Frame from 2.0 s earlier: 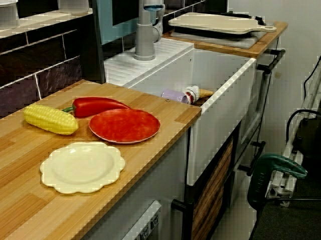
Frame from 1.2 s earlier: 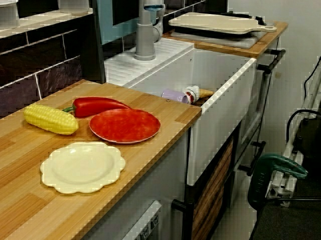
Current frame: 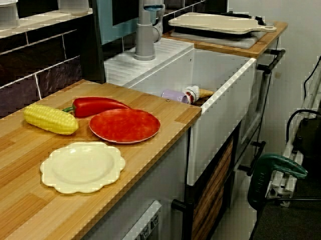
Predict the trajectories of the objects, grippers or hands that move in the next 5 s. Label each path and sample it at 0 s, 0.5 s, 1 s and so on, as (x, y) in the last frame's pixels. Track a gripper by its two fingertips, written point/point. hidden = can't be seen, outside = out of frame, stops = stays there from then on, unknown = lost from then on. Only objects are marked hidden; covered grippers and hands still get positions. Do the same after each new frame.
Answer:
black robot gripper: outside outside (99, 41)/(99, 31) (90, 67)/(90, 56) (90, 76)/(89, 64) (93, 80)/(90, 67) (97, 79)/(91, 66) (100, 75)/(91, 64) (101, 78)/(91, 68) (98, 89)/(91, 79) (95, 100)/(90, 91)

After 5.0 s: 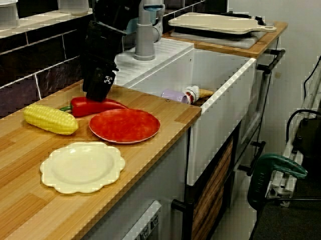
red chili pepper: (94, 106) (92, 108) (90, 110) (88, 112) (84, 104) (81, 95) (77, 85) (69, 86) (62, 91) (56, 100) (55, 110)
yellow corn cob: (51, 119) (46, 123) (41, 126) (37, 129) stops
red plate: (124, 126) (125, 127) (127, 129) (128, 130) (129, 131) (130, 131) stops
black robot gripper: (95, 100)/(90, 91) (96, 104)/(92, 94) (96, 108)/(93, 98) (97, 112)/(95, 101) (93, 105)/(93, 95) (88, 95)/(89, 86) (84, 86)/(86, 77) (76, 87)/(79, 78) (68, 91)/(73, 83) (62, 101)/(67, 92) (61, 111)/(66, 101)

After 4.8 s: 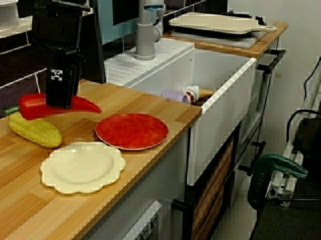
red chili pepper: (52, 106) (59, 116) (65, 127) (71, 136) (80, 146) (92, 159) (94, 162) stops
black robot gripper: (58, 107)/(64, 97) (65, 118)/(70, 107) (73, 130)/(77, 118) (80, 140)/(84, 127) (88, 149)/(92, 137) (99, 162)/(102, 148) (95, 157)/(96, 142) (80, 147)/(86, 131) (58, 132)/(71, 117) (44, 126)/(62, 111) (35, 126)/(58, 109)

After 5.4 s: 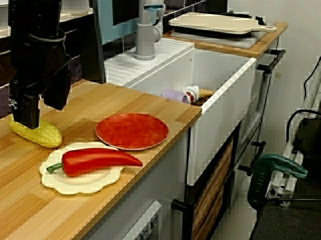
yellow corn cob: (35, 130) (35, 130) (35, 130) (35, 130) (35, 130) (36, 131) (36, 132) (38, 107) (50, 91) (67, 79) (94, 78)
black robot gripper: (28, 126)/(54, 107) (24, 127)/(49, 109) (20, 129)/(45, 111) (18, 130)/(42, 113) (18, 132)/(40, 115) (22, 136)/(42, 119) (27, 140)/(44, 124) (28, 116)/(45, 101) (40, 100)/(57, 85) (58, 88)/(73, 74) (84, 88)/(100, 73)

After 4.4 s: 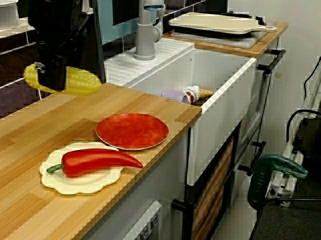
yellow corn cob: (62, 79) (89, 78) (115, 77) (120, 87) (125, 97) (129, 106) (129, 114) (130, 121) (130, 126) stops
black robot gripper: (52, 89)/(68, 74) (79, 88)/(95, 73) (106, 87)/(121, 73) (111, 96)/(126, 82) (116, 105)/(130, 91) (119, 112)/(133, 98) (114, 111)/(129, 97) (109, 110)/(124, 96) (102, 107)/(117, 93) (92, 102)/(106, 88) (83, 96)/(95, 84)

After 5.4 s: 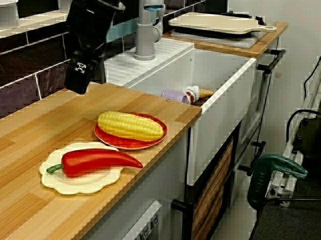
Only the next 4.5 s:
black robot gripper: (75, 92)/(86, 80) (58, 75)/(70, 64) (48, 60)/(60, 50) (35, 43)/(49, 34) (24, 38)/(39, 29) (15, 36)/(30, 26) (8, 36)/(23, 26) (4, 40)/(18, 30) (0, 44)/(14, 34) (0, 46)/(14, 35)

